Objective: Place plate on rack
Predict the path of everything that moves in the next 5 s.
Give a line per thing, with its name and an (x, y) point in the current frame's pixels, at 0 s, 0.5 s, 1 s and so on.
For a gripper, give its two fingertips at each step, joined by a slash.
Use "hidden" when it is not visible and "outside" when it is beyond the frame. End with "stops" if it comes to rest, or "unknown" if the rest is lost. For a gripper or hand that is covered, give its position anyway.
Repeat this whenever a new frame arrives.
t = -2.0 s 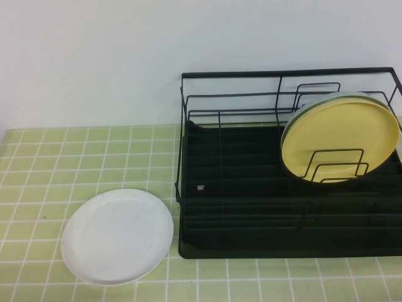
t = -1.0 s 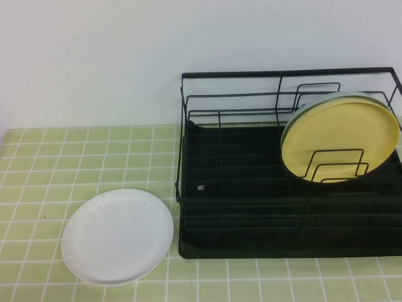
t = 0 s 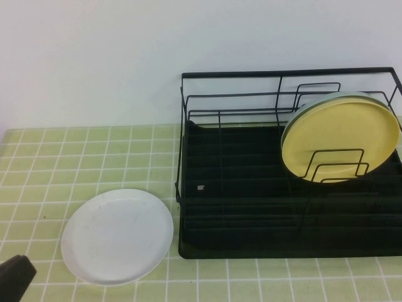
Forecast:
white plate: (117, 237) (117, 237) (117, 237) (117, 237) (117, 237) (117, 237) (119, 240) (121, 244) (122, 247) stops
robot's left gripper: (17, 263)/(17, 263) (27, 253)/(27, 253) (45, 244)/(64, 238) (53, 244)/(71, 240) (53, 242)/(70, 239) (56, 252)/(73, 248) (63, 250)/(73, 248) (68, 252)/(70, 252) (49, 217)/(49, 217) (52, 227)/(53, 227) (55, 240)/(70, 236)
robot's right gripper: outside outside (398, 294)/(398, 294) outside outside outside outside outside outside outside outside

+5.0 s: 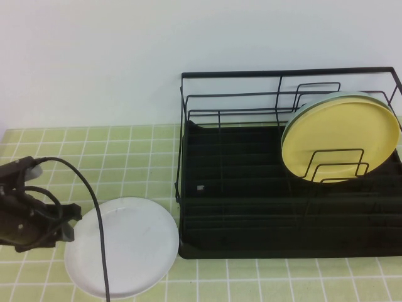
white plate: (122, 247) (123, 247) (118, 233) (136, 190) (160, 140) (244, 168) (282, 187) (282, 192) (338, 126) (364, 119) (361, 125)
robot's left gripper: (55, 240)/(70, 236) (71, 248)/(78, 246) (68, 236)/(69, 236) (41, 162)/(41, 162) (89, 139)/(89, 139) (168, 154)/(168, 154) (198, 164)/(198, 164) (212, 170)/(234, 175) (209, 161)/(242, 164) (204, 181)/(205, 182) (201, 193)/(201, 193)
robot's right gripper: outside outside outside outside (397, 212)/(397, 211) (365, 169)/(373, 168) (344, 175)/(349, 175) (334, 176)/(335, 173) (393, 105)/(399, 98) outside (395, 99)/(397, 91)

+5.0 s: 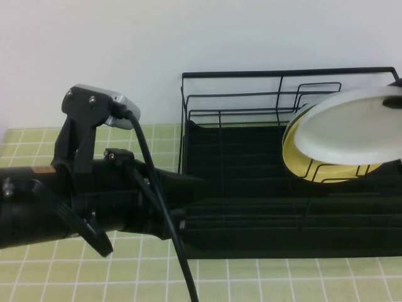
white plate: (361, 125) (358, 124) (355, 121) (348, 137) (343, 151) (341, 154) stops
robot's left gripper: (201, 193)/(201, 193) (198, 189)/(199, 189) (197, 184)/(197, 184) (197, 187)/(197, 187) (198, 186)/(199, 186) (203, 197)/(203, 197) (204, 210)/(205, 210) (185, 217)/(185, 217) (170, 202)/(170, 202) (171, 201)/(171, 201) (79, 158)/(79, 158)
robot's right gripper: (395, 99)/(397, 91) (391, 94)/(392, 86) (387, 89)/(388, 82) (375, 110)/(376, 103) (364, 129)/(364, 122) (370, 118)/(379, 87) outside outside outside outside outside

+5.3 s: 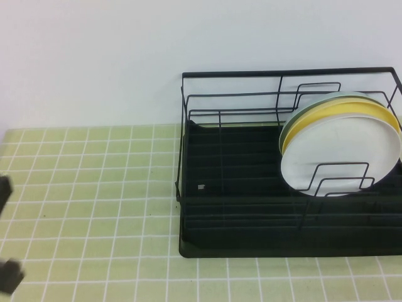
robot's left gripper: (2, 177)/(2, 177) outside outside outside stops

